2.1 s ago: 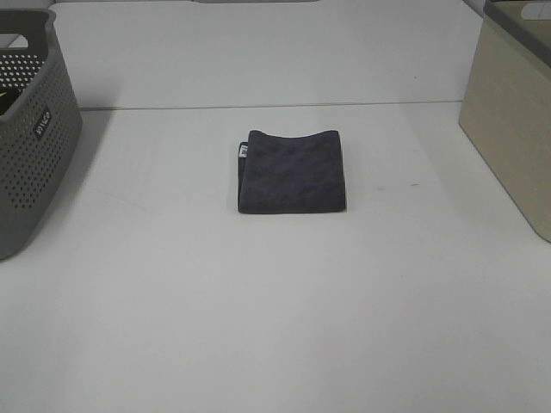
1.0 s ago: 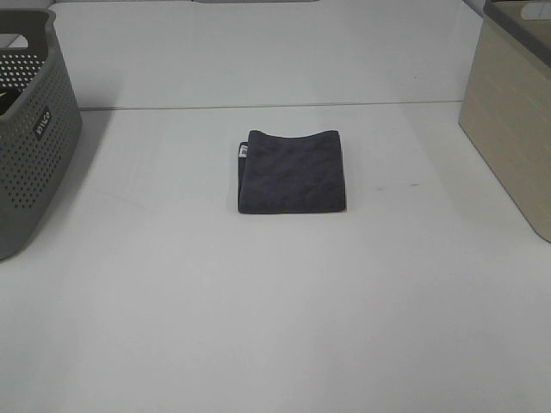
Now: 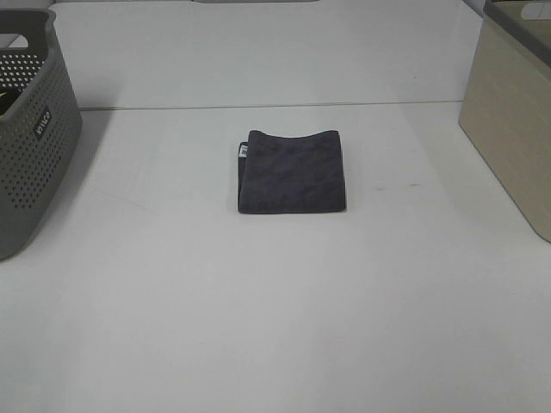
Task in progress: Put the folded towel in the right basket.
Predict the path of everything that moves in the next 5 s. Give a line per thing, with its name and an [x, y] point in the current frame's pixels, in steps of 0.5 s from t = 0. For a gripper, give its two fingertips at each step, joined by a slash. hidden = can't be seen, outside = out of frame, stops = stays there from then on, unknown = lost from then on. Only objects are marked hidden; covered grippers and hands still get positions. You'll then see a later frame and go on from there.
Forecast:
black robot gripper: outside outside outside outside outside outside outside outside [330, 139]/[378, 138] [311, 163]/[353, 166] [312, 161]/[350, 167]

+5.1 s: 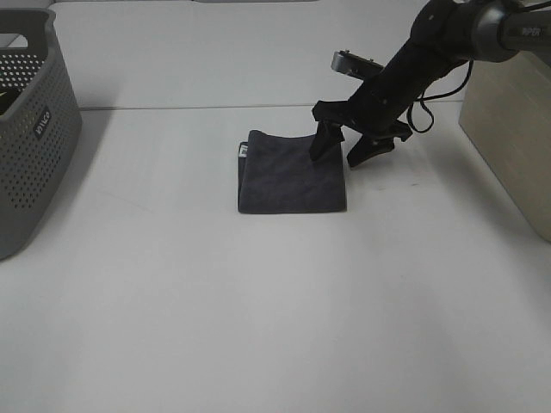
dark grey folded towel: [292, 172] [290, 172] [289, 169] [319, 141] [407, 65] [478, 5] hidden hidden hidden hidden hidden
black robot gripper: [313, 158]/[351, 165] [315, 168]/[349, 172] [314, 160]/[331, 160] [322, 133]/[327, 131] outside outside outside outside outside outside outside

